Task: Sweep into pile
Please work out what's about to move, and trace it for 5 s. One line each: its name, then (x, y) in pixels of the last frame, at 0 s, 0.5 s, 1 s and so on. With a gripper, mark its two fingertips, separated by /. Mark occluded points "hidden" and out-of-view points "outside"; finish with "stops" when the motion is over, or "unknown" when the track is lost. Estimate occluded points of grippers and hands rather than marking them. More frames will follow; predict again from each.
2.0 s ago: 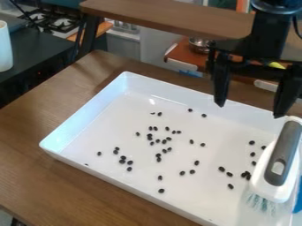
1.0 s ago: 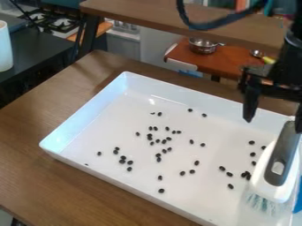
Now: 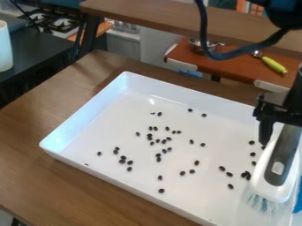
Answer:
white scrub brush with gray handle: (276, 169) (276, 169) (275, 170) (269, 168) (245, 161) (216, 155) (184, 149) (155, 143) (139, 136) (148, 136) (209, 129)
black beans: (177, 151) (177, 151) (177, 151) (176, 151) (172, 150) (165, 148) (153, 146) (143, 143) (134, 140) (131, 138) (131, 138)
black robot gripper: (264, 145)/(300, 158) (263, 152)/(300, 163) (265, 157)/(296, 165) (258, 154)/(289, 163) (234, 147)/(262, 157) (203, 137)/(229, 150) (170, 129)/(193, 144) (141, 121)/(161, 137) (123, 112)/(142, 129) (130, 112)/(149, 128) (186, 109)/(213, 121)

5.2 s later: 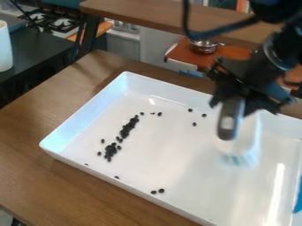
white scrub brush with gray handle: (237, 126) (273, 139) (275, 142) (265, 139) (248, 132) (226, 125) (203, 118) (181, 113) (167, 113) (146, 118) (131, 119)
black beans: (132, 138) (132, 138) (132, 138) (131, 138) (131, 137) (130, 137) (128, 136) (126, 136) (124, 136) (121, 138) (119, 138)
black robot gripper: (211, 106)/(242, 117) (250, 118)/(284, 127) (254, 122)/(289, 130) (245, 119)/(279, 127) (229, 113)/(262, 121) (208, 108)/(239, 114) (185, 101)/(215, 106) (163, 97)/(191, 99) (147, 99)/(176, 99) (127, 103)/(155, 105) (111, 104)/(140, 107)

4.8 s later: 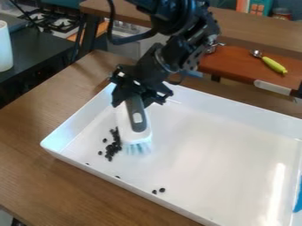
white scrub brush with gray handle: (134, 121) (135, 113) (174, 113) (228, 153) (232, 175) (202, 178) (169, 166) (137, 155) (113, 141) (122, 135) (195, 133)
black beans: (120, 138) (119, 138) (119, 138) (119, 138) (119, 138) (119, 138) (117, 140) (113, 144) stops
black robot gripper: (114, 106)/(143, 109) (113, 97)/(142, 99) (150, 95)/(183, 100) (204, 132)/(241, 142) (209, 152)/(245, 166) (182, 155)/(214, 172) (151, 143)/(178, 161) (121, 132)/(143, 151) (99, 115)/(118, 135) (108, 109)/(127, 128) (174, 107)/(200, 123)

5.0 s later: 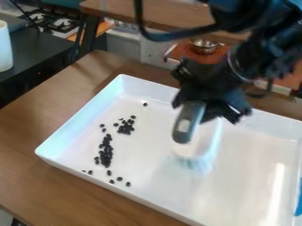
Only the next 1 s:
white scrub brush with gray handle: (195, 133) (179, 164) (143, 157)
black robot gripper: (174, 107)/(200, 123) (160, 135)/(184, 155) (127, 131)/(148, 151)

